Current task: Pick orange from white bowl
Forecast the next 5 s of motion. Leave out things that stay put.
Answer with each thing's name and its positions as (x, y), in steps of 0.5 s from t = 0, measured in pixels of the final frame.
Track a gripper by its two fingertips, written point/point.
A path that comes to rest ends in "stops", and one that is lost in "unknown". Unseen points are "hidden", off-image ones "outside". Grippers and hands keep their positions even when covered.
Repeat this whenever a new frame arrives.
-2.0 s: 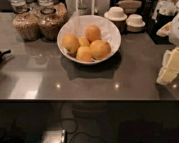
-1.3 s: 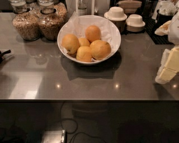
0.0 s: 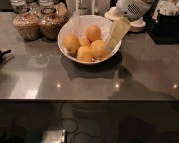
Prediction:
robot gripper: (107, 50)/(110, 12) (101, 46)/(106, 12) (90, 42)/(98, 13) (75, 34)/(87, 13) (68, 34)/(84, 18) (73, 40)/(88, 24) (79, 47)/(93, 31) (79, 52)/(94, 37) (80, 58)/(95, 42) (83, 57)/(95, 43) (85, 56)/(95, 44)

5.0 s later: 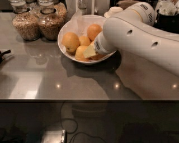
large orange: (98, 51) (102, 43) (105, 36) (110, 27) (111, 21) (109, 18) (110, 15) (117, 16) (116, 25) (111, 38) (107, 47)
yellowish orange with stem: (71, 42) (73, 45) (75, 47) (78, 50) (80, 51) stops
bright orange: (83, 54) (86, 54) (90, 53) (94, 53) (95, 53) stops
dark orange: (95, 32) (94, 31) (94, 31) (94, 30) (88, 32) (83, 35) stops
small orange: (84, 42) (86, 43) (87, 44) (91, 44) (93, 45) stops
pale orange: (98, 47) (99, 45) (101, 43) (103, 39) (105, 39) (107, 41) (107, 41) (107, 41) hidden hidden hidden
white paper liner: (88, 37) (90, 36) (92, 36) (95, 36) (99, 36) (101, 37) stops
robot gripper: (85, 56)/(95, 44) (89, 46)/(99, 36) (94, 36)/(102, 28) (99, 24)/(106, 19) (99, 16)/(105, 11) (98, 12)/(104, 7) (102, 12)/(107, 4) (103, 15)/(109, 4) (101, 27)/(108, 12) (97, 44)/(105, 25) (93, 55)/(101, 33)

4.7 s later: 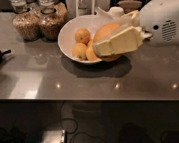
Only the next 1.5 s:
large orange: (109, 42) (106, 50) (102, 52) (93, 45)
robot gripper: (95, 50)/(103, 29) (92, 57)/(100, 36) (89, 59)/(98, 37) (79, 55)/(92, 28)

